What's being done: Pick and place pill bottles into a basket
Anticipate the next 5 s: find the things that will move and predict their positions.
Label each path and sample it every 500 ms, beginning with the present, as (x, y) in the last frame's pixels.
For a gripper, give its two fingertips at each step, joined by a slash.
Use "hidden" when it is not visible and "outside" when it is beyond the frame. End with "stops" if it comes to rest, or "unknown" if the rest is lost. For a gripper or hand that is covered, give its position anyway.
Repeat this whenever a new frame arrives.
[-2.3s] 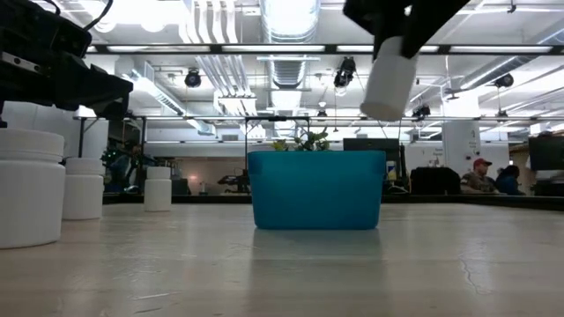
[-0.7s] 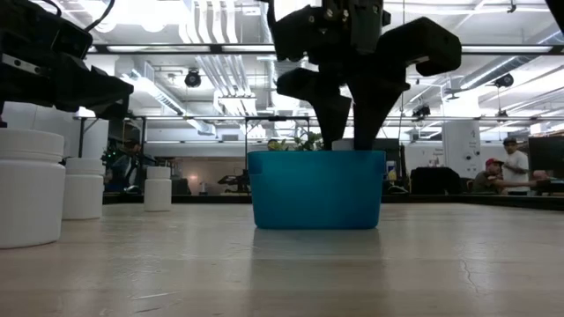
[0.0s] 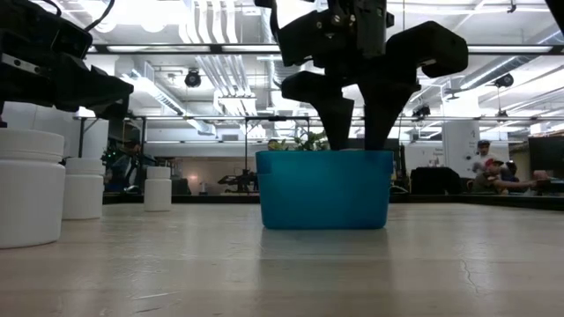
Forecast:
robot's right gripper: (369, 158)/(341, 158) (366, 144)/(340, 145) (320, 63)/(301, 70) (288, 2)/(276, 12) (316, 22)/(309, 30) outside/(370, 4) outside outside outside outside (453, 29)/(445, 35)

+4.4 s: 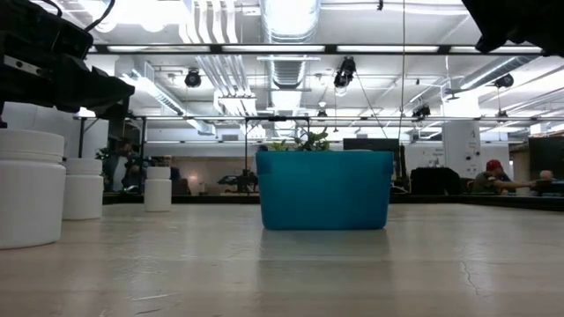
robot's left gripper: (128, 97)/(128, 97) (129, 98)/(129, 98) (129, 98)/(129, 98) (129, 98)/(129, 98) (132, 87)/(132, 87) (136, 71)/(136, 71) (145, 53)/(145, 53) (164, 32)/(164, 32) (175, 35)/(172, 33) (178, 26)/(140, 11) outside
robot's right gripper: outside (462, 12)/(451, 21) (444, 54)/(444, 54) (441, 78)/(441, 78) (437, 92)/(437, 92) (437, 92)/(437, 92) (437, 93)/(437, 93) (436, 95)/(436, 95) (435, 106)/(435, 106) stops

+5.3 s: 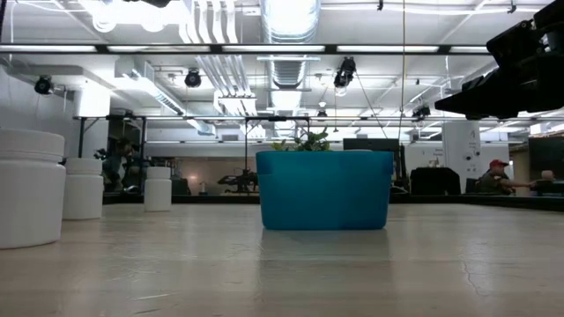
white pill bottle: (18, 188) (18, 188) (18, 188) (18, 188) (18, 188) (18, 188) (16, 188) (12, 188) (51, 163) (134, 128) (211, 98)
robot's left gripper: outside (77, 65)/outside (74, 107)/outside (80, 107)/outside (89, 99)/outside (72, 160)/outside (69, 176)/outside (53, 174)/outside (80, 146)/(27, 141) (173, 105)/(141, 100) (241, 85)/(224, 81)

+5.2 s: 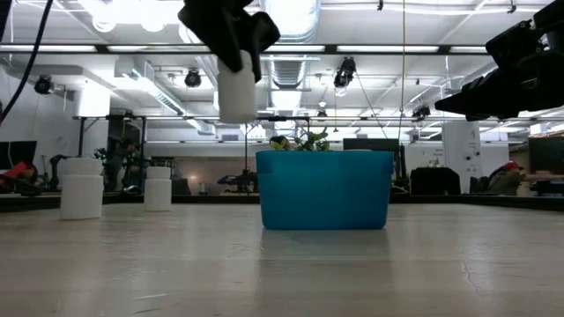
white pill bottle: (237, 86) (272, 93) (300, 99) hidden hidden hidden hidden hidden hidden hidden hidden
robot's left gripper: (256, 78)/(242, 71) (275, 78)/(267, 70) (310, 103)/(305, 97) (302, 130)/(299, 128) (301, 146)/(299, 144) (301, 163)/(298, 162) (301, 165)/(298, 164) (300, 166)/(298, 164) (300, 165)/(299, 163) (304, 164)/(302, 162) (303, 164)/(303, 162)

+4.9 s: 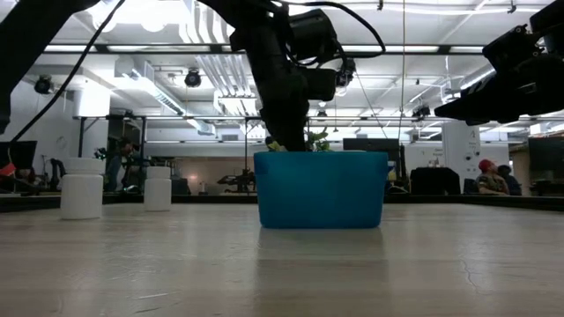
robot's left gripper: (303, 165)/(302, 163) (303, 164)/(303, 162) (303, 164)/(302, 162) (304, 163)/(301, 162) (297, 160)/(292, 158) (297, 155)/(291, 152) (297, 155)/(290, 152) (292, 157)/(287, 153) (289, 154)/(288, 153) (294, 147)/(294, 147) (288, 136)/(288, 136)

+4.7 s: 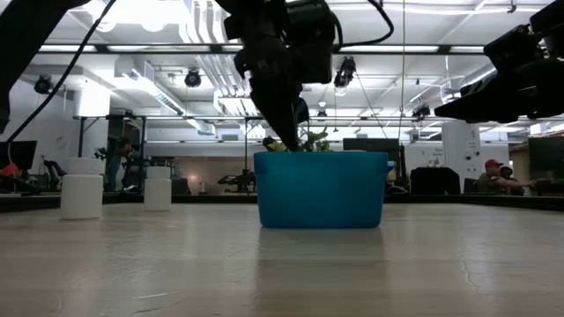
blue plastic basket: (321, 189) (321, 189) (321, 189) (321, 189) (321, 189) (321, 189) (321, 189) (321, 189) (316, 189) (295, 189) (276, 189)
robot's left gripper: (293, 148)/(293, 148) (292, 119)/(292, 119) (287, 142)/(287, 142) (289, 132)/(289, 132) (290, 136)/(286, 137) (290, 137)/(285, 135) (292, 144)/(285, 139) (296, 173)/(289, 172) (291, 176)/(283, 178) (287, 197)/(278, 204) (289, 199)/(281, 207)
robot's right gripper: (435, 113)/(435, 113) (434, 110)/(434, 110) (434, 110)/(434, 110) (434, 108)/(434, 108) (431, 102)/(431, 102) (429, 87)/(429, 87) (429, 87)/(429, 87) (429, 86)/(429, 86) (429, 84)/(429, 84) stops

